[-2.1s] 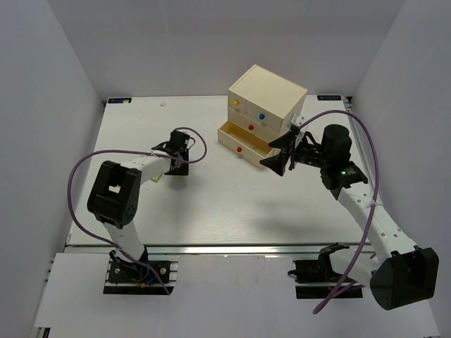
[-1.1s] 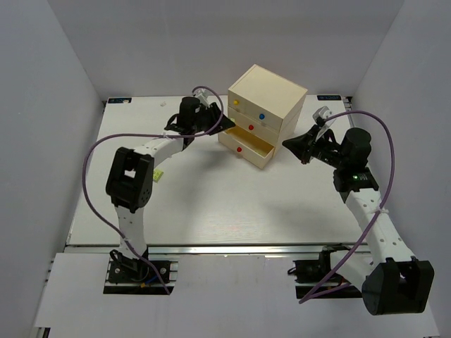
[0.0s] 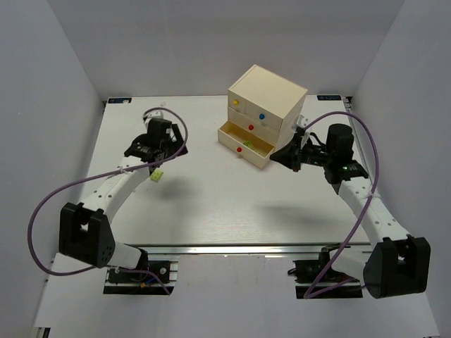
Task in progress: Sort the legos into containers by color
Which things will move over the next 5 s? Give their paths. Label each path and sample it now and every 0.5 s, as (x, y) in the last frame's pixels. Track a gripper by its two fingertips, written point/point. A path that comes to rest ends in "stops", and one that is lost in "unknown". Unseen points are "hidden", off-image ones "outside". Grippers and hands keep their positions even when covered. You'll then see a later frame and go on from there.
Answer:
lime green lego brick: (156, 176) hidden (156, 176) (156, 176) (159, 174) (205, 147) (236, 129) (243, 137) (245, 134) hidden hidden
robot's left gripper: (161, 156)/(182, 148) (146, 186)/(162, 175) (143, 178)/(163, 173) (149, 175)/(166, 178) (154, 174)/(162, 175) (202, 149)/(208, 149) (235, 125)/(239, 121) (237, 125)/(245, 118) (222, 117)/(222, 117) (162, 151)/(183, 146) (167, 156)/(180, 144)
robot's right gripper: (270, 156)/(270, 156) (266, 159)/(266, 159) (266, 159)/(267, 159) (267, 159)/(267, 158) (267, 158)/(267, 158) (268, 156)/(268, 156) (278, 145)/(278, 145) (280, 144)/(280, 144) (253, 176)/(254, 165) (203, 136)/(211, 119) (225, 134)/(225, 134)

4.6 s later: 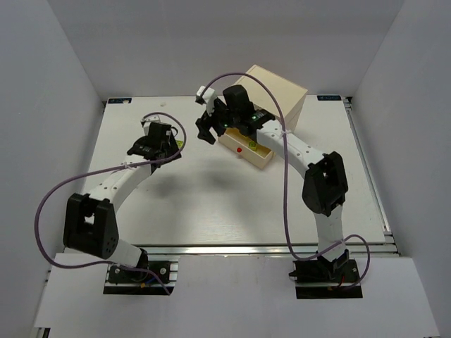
lime green lego brick: (178, 145) (178, 145) (178, 145) (178, 145) (179, 145) (195, 141) (226, 129) (240, 131) (246, 140) hidden (247, 139)
robot's left gripper: (156, 159)/(173, 153) (170, 162)/(182, 148) (176, 152)/(184, 135) (173, 146)/(179, 131) (173, 149)/(177, 140) (192, 145)/(197, 139) (229, 126)/(233, 123) (235, 124)/(242, 118) (211, 132)/(216, 131) (167, 155)/(187, 154) (163, 155)/(185, 154)
robot's right gripper: (199, 136)/(208, 120) (236, 134)/(236, 134) (263, 151)/(263, 151) (270, 148)/(270, 148) (272, 147)/(272, 147) (276, 146)/(276, 146) (282, 144)/(282, 144) (283, 146)/(285, 144) (254, 174)/(254, 174) (244, 154)/(244, 154) (251, 149)/(251, 149)

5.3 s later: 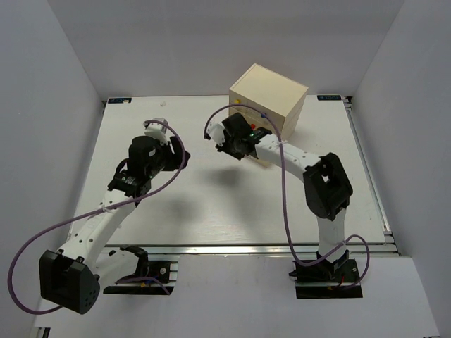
cream drawer with red knob: (249, 143) (249, 143) (249, 143) (249, 143) (249, 143) (249, 142) (249, 142) (250, 141) (251, 140) (254, 136) (256, 135)
robot's left gripper: (175, 154)/(189, 154) (211, 167)/(219, 162) (231, 163)/(237, 156) (236, 164)/(242, 156) (239, 160)/(244, 153) (241, 156)/(247, 149) (242, 157)/(248, 150) (245, 154)/(250, 149) (247, 150)/(249, 148) (252, 145)/(254, 143) (254, 142)/(256, 140)
robot's right gripper: (233, 153)/(234, 150) (259, 79)/(281, 62) (291, 78)/(311, 74) (294, 75)/(310, 71) (293, 80)/(306, 78) (290, 85)/(298, 84) (292, 86)/(297, 86) (293, 87)/(298, 86) stops

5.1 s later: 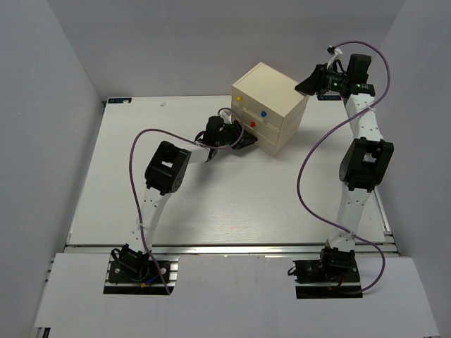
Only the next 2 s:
robot's left gripper: (254, 142)/(257, 140) (249, 150)/(255, 145) (236, 142)/(244, 140) (198, 144)/(214, 149) (181, 147)/(202, 154)
robot's right gripper: (295, 88)/(299, 87) (290, 94)/(300, 93) (308, 87)/(320, 89) (312, 123)/(331, 115) (297, 172)/(313, 167)

